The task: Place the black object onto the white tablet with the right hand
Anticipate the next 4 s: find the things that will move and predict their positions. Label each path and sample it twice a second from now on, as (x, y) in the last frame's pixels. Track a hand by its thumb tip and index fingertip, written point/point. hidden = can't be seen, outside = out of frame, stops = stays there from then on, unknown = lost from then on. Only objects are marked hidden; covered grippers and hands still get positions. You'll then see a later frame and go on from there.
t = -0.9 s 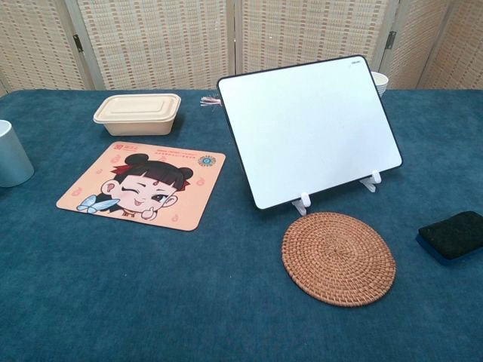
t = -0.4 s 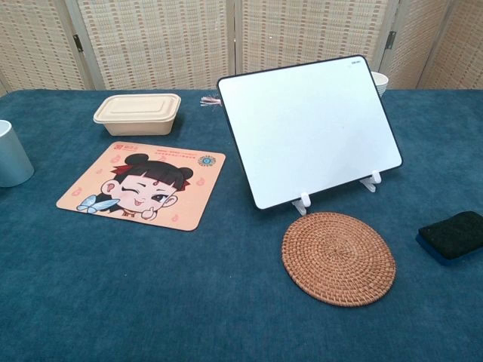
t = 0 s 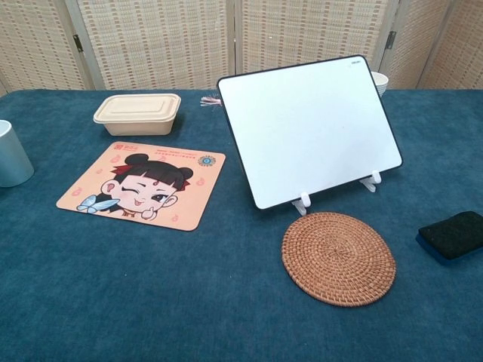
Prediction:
black and blue whiteboard eraser: (455, 237) (455, 237) (455, 237) (455, 224) (404, 156) (349, 122) (330, 119) (326, 120) (325, 120)
right robot hand: outside (481, 232)/(457, 196) (481, 246)/(446, 209) (477, 239)/(452, 204) (421, 173)/(405, 138) (365, 137)/(352, 103) (345, 134)/(332, 103) (350, 139)/(323, 75) outside

